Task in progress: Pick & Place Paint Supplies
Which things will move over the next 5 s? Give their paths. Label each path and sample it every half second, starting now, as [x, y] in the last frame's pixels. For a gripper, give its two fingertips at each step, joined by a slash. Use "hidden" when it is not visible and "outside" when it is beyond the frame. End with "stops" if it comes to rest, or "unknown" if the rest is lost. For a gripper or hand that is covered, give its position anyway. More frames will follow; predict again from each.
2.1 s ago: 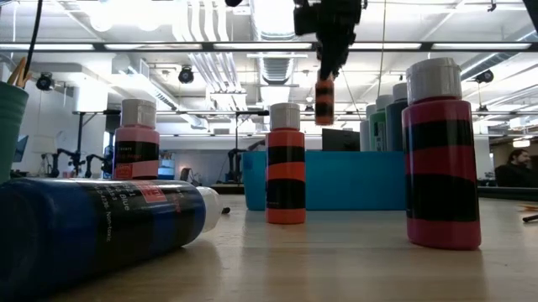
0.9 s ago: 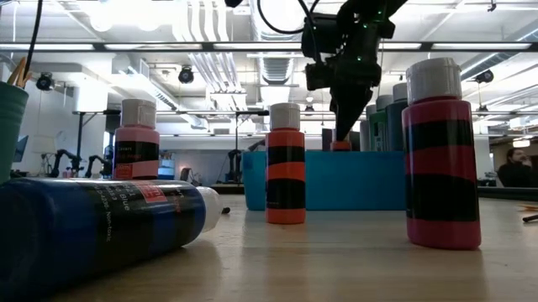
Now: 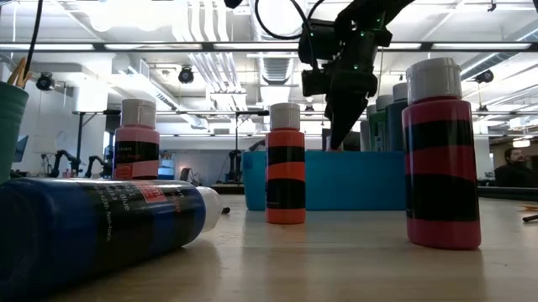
robot's left gripper: outside outside outside outside outside outside outside [265, 2]/outside [260, 28]/outside outside outside
robot's right gripper: [330, 147]/[329, 149] [326, 147]/[325, 148] [327, 158]/[326, 159] [328, 156]/[326, 157] [326, 131]/[323, 136] [332, 55]/[335, 66] [401, 45]/[409, 52] [443, 76]/[453, 82] [438, 111]/[451, 113] [429, 133]/[442, 134] [429, 143]/[441, 144]

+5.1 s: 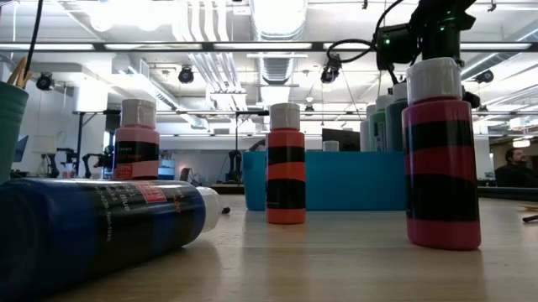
gray paint bottle: hidden hidden hidden hidden hidden hidden hidden hidden [333, 12] [322, 43] [311, 74]
robot's right gripper: [430, 146]/[442, 146] [440, 155]/[449, 155] [432, 154]/[442, 155] [429, 154]/[439, 155] [431, 154]/[439, 154] [437, 153]/[443, 154] [402, 94]/[407, 96] [371, 14]/[373, 19] outside [344, 13]/[343, 21] [322, 52]/[320, 58]

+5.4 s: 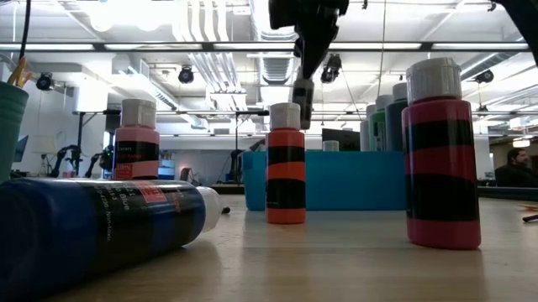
gray paint bottle: [303, 98] [316, 109] [328, 121] [340, 140] [347, 163] [343, 168] [348, 170] stops
robot's right gripper: [305, 79]/[304, 83] [308, 90]/[307, 94] [336, 97]/[334, 101] [339, 119]/[337, 122] [347, 143]/[344, 145] [342, 146]/[339, 147] [349, 152]/[345, 153] [341, 136]/[335, 140] [335, 68]/[331, 76] outside outside

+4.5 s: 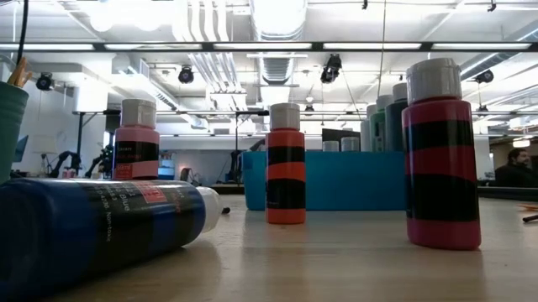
black paintbrush: [532, 218] [532, 218] [532, 218] [532, 218] [532, 218] [532, 218] [532, 218] [525, 213] [518, 207] [515, 132] hidden
robot's left gripper: outside outside outside outside outside [143, 3]/outside [141, 1]/outside [141, 1]/outside outside outside outside

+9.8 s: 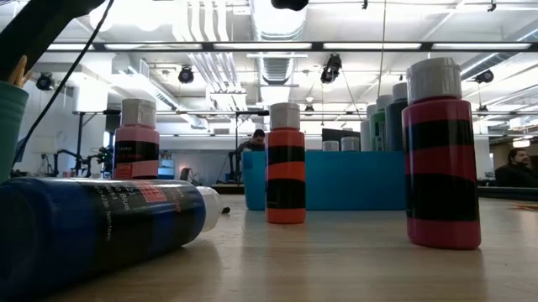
robot's right gripper: outside outside outside outside outside outside outside/[431, 2] [433, 8]/[435, 10] outside [476, 5]/[476, 5] [484, 6]/[484, 7]

